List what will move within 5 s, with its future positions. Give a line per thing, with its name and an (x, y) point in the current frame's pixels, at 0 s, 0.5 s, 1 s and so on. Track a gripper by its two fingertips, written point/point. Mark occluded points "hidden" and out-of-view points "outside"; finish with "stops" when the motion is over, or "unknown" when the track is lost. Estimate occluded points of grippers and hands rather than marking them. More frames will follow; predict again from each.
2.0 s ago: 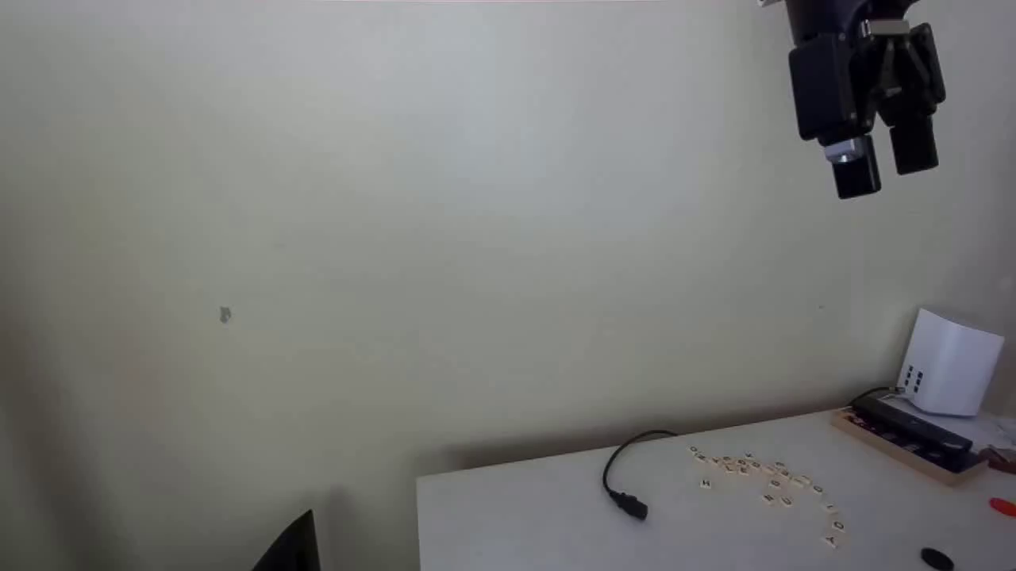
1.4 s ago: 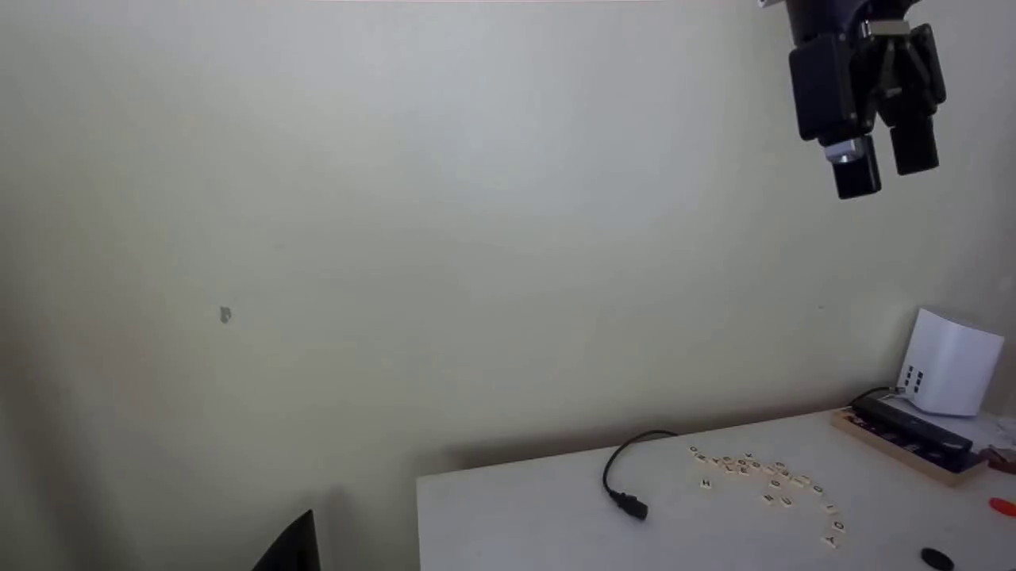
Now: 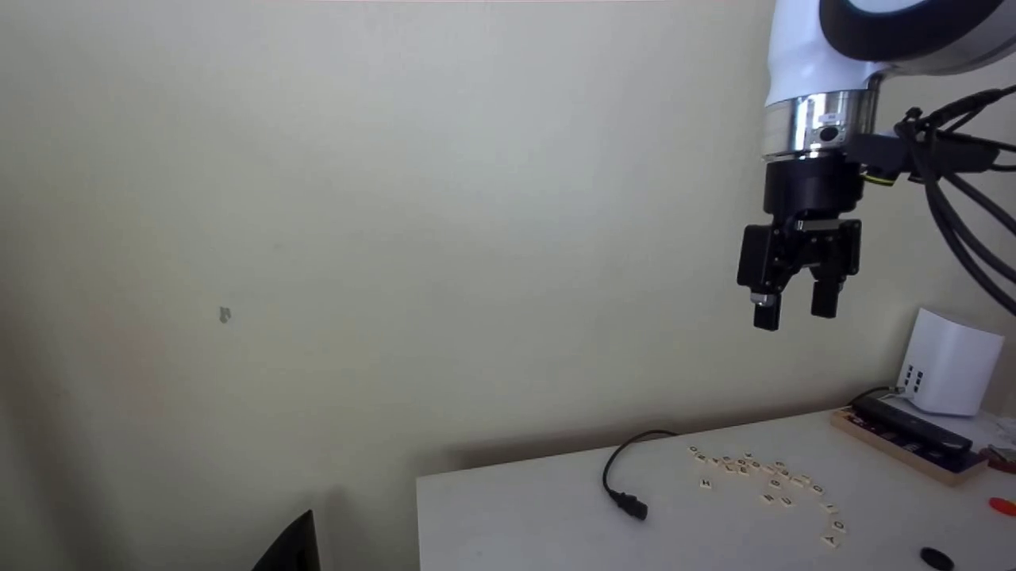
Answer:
gripper: (820, 315)/(767, 327) (819, 315)/(765, 327) (783, 348)/(724, 351) (755, 384)/(697, 385) (745, 415)/(687, 415) (759, 432)/(700, 429) (759, 434)/(701, 431) (744, 442)/(686, 436) (718, 455)/(664, 449) (711, 468)/(658, 464) (707, 480)/(668, 477)

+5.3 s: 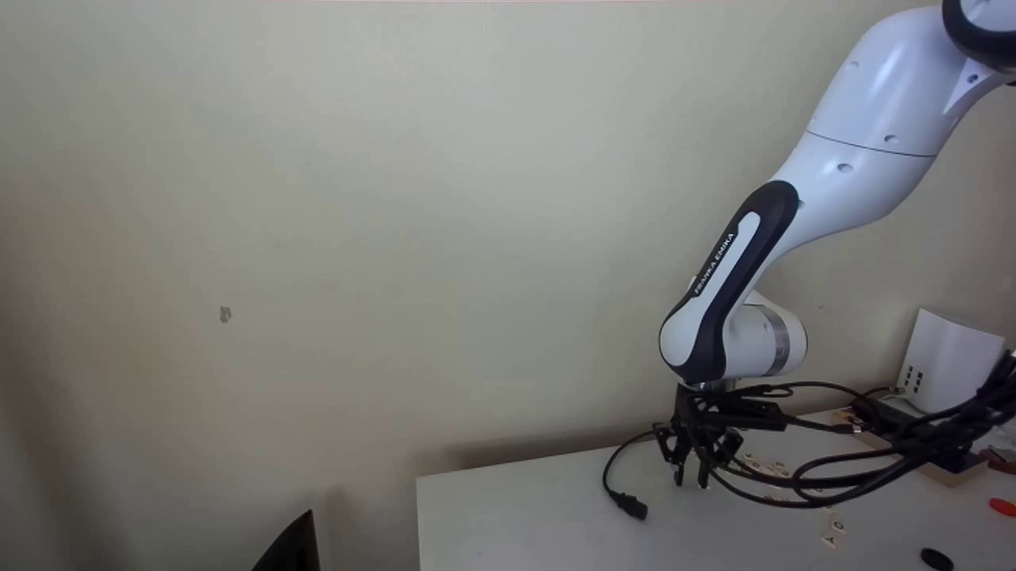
gripper: (702, 484)/(678, 482) (691, 481)/(691, 481) (693, 485)/(693, 485) (697, 490)/(697, 490) (697, 492)/(696, 492) (699, 497)/(698, 497) (702, 493)/(702, 493) (714, 487)/(713, 487) (747, 490)/(746, 490) (771, 486)/(770, 486) (783, 494)/(783, 493)

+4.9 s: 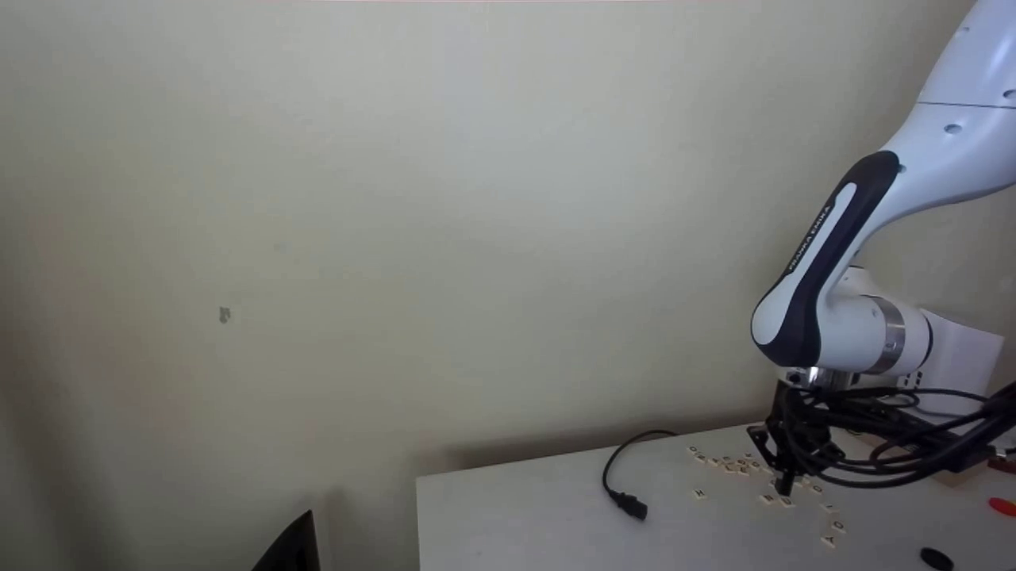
cream letter tile: (767, 500) (767, 500) (767, 500) (760, 500) (748, 500) (742, 499) (732, 497) (723, 496) (717, 496) stops
cream letter tile: (786, 501) (786, 502) (786, 503) (775, 506) (762, 509) (753, 507) (751, 502) stops
gripper: (782, 492)/(782, 492) (784, 503)/(784, 503) (782, 503)/(781, 503) (771, 505)/(771, 505) (760, 510)/(759, 510) (744, 506)/(743, 506) (730, 498)/(730, 498) (724, 496)/(724, 496) (716, 496)/(716, 496) stops

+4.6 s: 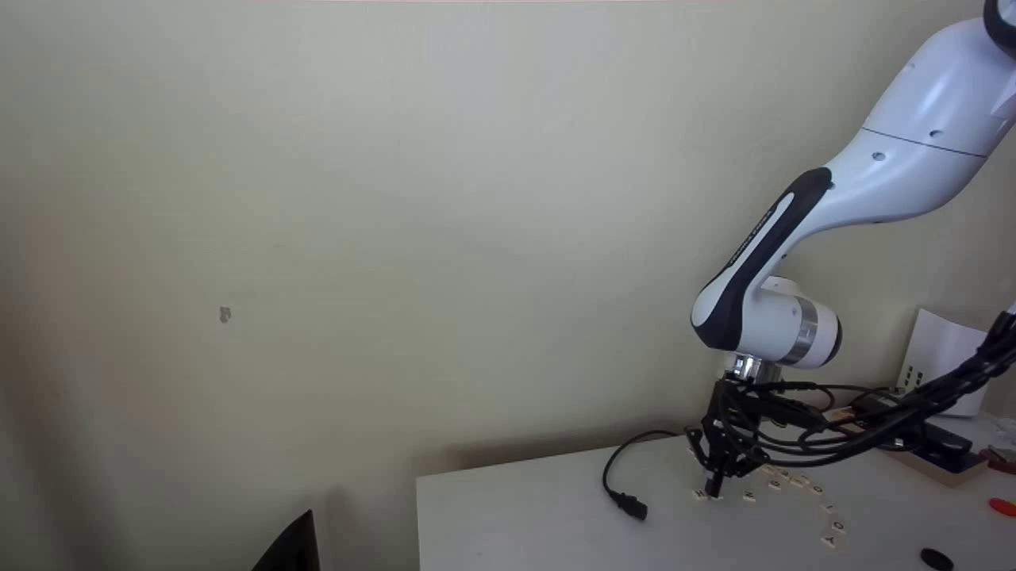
gripper: (713, 495)/(713, 495) (712, 495)/(711, 495) (706, 493)/(706, 493) (703, 492)/(702, 492) (708, 495)/(708, 495) (710, 491)/(710, 491) (715, 490)/(715, 490) (748, 493)/(747, 493) (767, 490)/(766, 490) (764, 487)/(763, 486) (757, 488)/(756, 488)

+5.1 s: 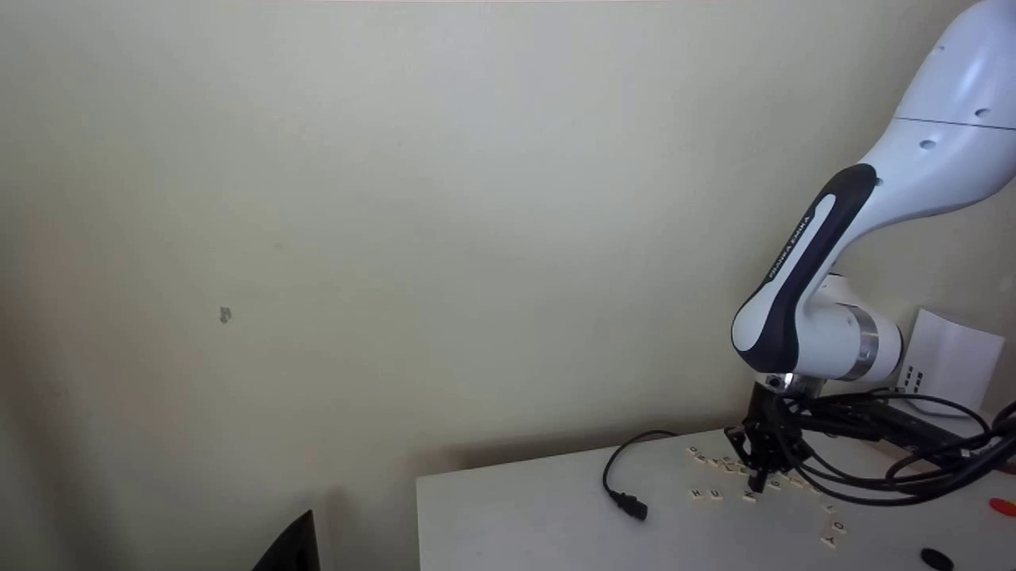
cream letter tile: (749, 498) (748, 497) (742, 497) (736, 498) (730, 498) stops
gripper: (756, 489)/(755, 489) (750, 492)/(749, 492) (748, 493)/(747, 493) (744, 494)/(743, 494) (737, 495)/(736, 495) (732, 494)/(732, 493) (732, 494)/(731, 494) (733, 493)/(732, 492) (731, 492)/(731, 492) (732, 487)/(731, 487) (744, 486)/(743, 486)

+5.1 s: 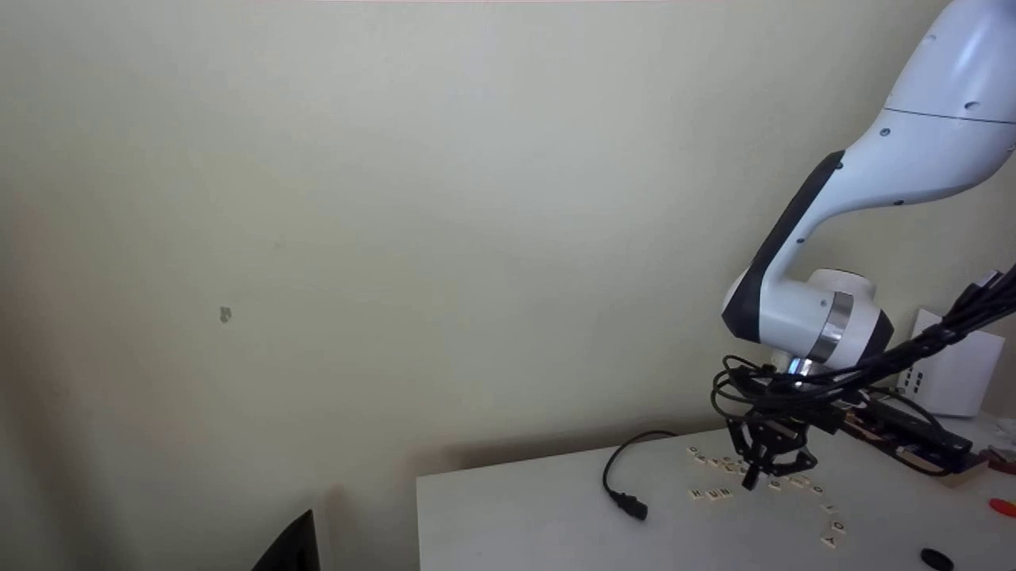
cream letter tile: (775, 484) (775, 484) (775, 484) (775, 484) (775, 484) (774, 486) (767, 488) (760, 490) (748, 491) (742, 492) (734, 492)
gripper: (749, 487)/(748, 487) (777, 488)/(777, 488) (777, 478)/(776, 478) (779, 478)/(778, 478) (781, 478)/(780, 478) (779, 483)/(778, 483) (772, 485)/(771, 485) (765, 489)/(765, 489) (754, 490)/(753, 490) (747, 490)/(747, 490) (740, 491)/(740, 490)

